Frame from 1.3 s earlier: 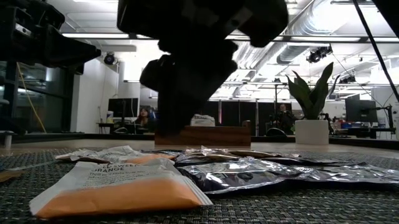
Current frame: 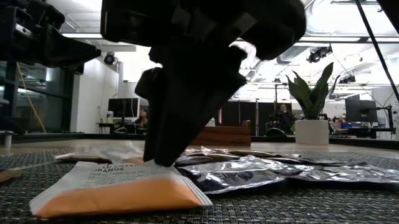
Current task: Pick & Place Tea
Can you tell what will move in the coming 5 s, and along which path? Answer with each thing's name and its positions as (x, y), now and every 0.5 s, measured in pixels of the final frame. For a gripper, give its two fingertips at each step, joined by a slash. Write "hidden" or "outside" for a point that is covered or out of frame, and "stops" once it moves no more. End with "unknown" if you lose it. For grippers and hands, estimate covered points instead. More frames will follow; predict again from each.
orange and white tea packet: (120, 189) (130, 184) (141, 179) (154, 175) (163, 161) (139, 101) (156, 92) (184, 80) (211, 75) (221, 87) (213, 101)
orange and white tea packet: (127, 154) (126, 153) (126, 151) (129, 151) (140, 153) (138, 160) stops
purple foil tea packet: (238, 174) (241, 173) (243, 173) (250, 172) (270, 171) (279, 171) stops
robot's right gripper: (166, 163)/(152, 162) (163, 164)/(153, 163) (166, 177)/(157, 174) (161, 176)/(160, 175) (167, 153)/(167, 153) (149, 81)/(149, 81) (172, 79)/(172, 79) (196, 73)/(196, 73) (217, 54)/(217, 54) (231, 82)/(231, 82) (217, 89)/(217, 89)

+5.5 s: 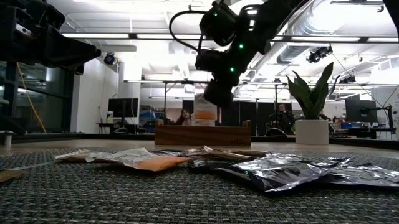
orange and white tea packet: (205, 107) (204, 113) (202, 118) (202, 119) (202, 120) (201, 122) stops
robot's right gripper: (212, 98)/(212, 98) (208, 105)/(208, 105) (207, 108)/(207, 107) (209, 109)/(210, 103) (207, 109)/(209, 103) (209, 111)/(213, 100) (207, 118)/(209, 106) (234, 104)/(229, 95) (264, 93)/(258, 105) (274, 117)/(281, 136) (263, 135)/(273, 145)

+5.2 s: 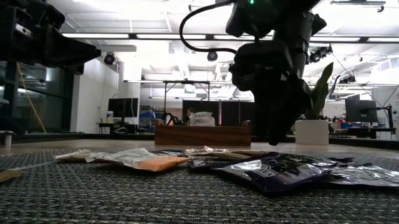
brown tea packet: (254, 154) (254, 154) (252, 154) (252, 154) (257, 154) (263, 153) (257, 134) (246, 109) (237, 96) (233, 102) (232, 113)
robot's right gripper: (262, 137)/(273, 144) (268, 142)/(282, 149) (266, 165)/(279, 168) (274, 176)/(283, 175) (277, 175)/(280, 175) (275, 167)/(275, 167) (255, 128)/(255, 128) (246, 94)/(246, 94) (234, 81)/(234, 81) (231, 88)/(231, 88) (232, 106)/(232, 106)

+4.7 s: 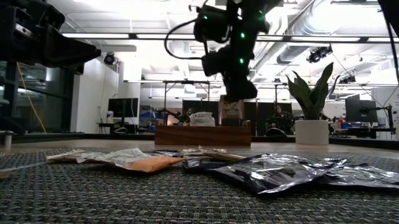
orange and white tea packet: (131, 160) (131, 160) (131, 160) (131, 160) (131, 160) (131, 160) (131, 160) (131, 160) (131, 160) (128, 160) (119, 161)
brown tea packet: (232, 108) (232, 117) (232, 122) (233, 125) stops
brown tea packet: (203, 152) (203, 152) (203, 152) (203, 152) (203, 152) (203, 152) (203, 152) (203, 152) (203, 152) (201, 151) (194, 150)
brown tea packet: (223, 155) (223, 155) (223, 155) (223, 155) (223, 155) (223, 155) (223, 155) (223, 155) (222, 155) (221, 156) (214, 156)
purple foil tea packet: (274, 172) (274, 172) (274, 172) (274, 172) (274, 172) (274, 172) (274, 172) (274, 172) (273, 172) (271, 172) (264, 173)
robot's right gripper: (229, 96)/(229, 96) (230, 108)/(230, 108) (227, 111)/(227, 111) (228, 116)/(227, 112) (227, 108)/(225, 100) (221, 100)/(219, 95) (220, 116)/(215, 117) (206, 134)/(202, 133) (208, 148)/(204, 145) (206, 165)/(204, 160) (206, 166)/(205, 163)

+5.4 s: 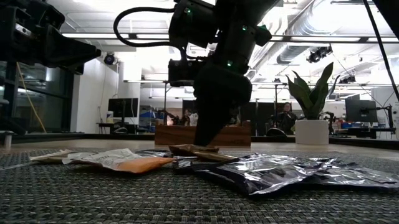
brown tea packet: (194, 150) (201, 149) (209, 127) (216, 105) (234, 108) (235, 111) (234, 113) (234, 120) (233, 125) stops
robot's right gripper: (206, 165)/(206, 164) (202, 150)/(202, 150) (201, 121)/(201, 121) (219, 95)/(219, 95) (237, 96)/(237, 96) (236, 99)/(236, 99) (235, 102)/(235, 102) (232, 111)/(232, 111) (230, 115)/(230, 114) (231, 115)/(230, 107) (232, 103)/(232, 95)

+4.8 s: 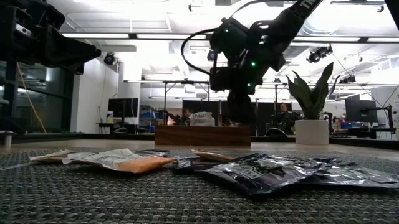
robot's right gripper: (229, 108)/(229, 100) (226, 94)/(227, 85) (222, 95)/(219, 93) (235, 114)/(226, 118) (225, 130)/(215, 133) (216, 131)/(204, 135) (201, 142)/(191, 144) (203, 152)/(194, 151) (206, 158)/(201, 154) (206, 164)/(202, 157) (207, 165)/(203, 160)

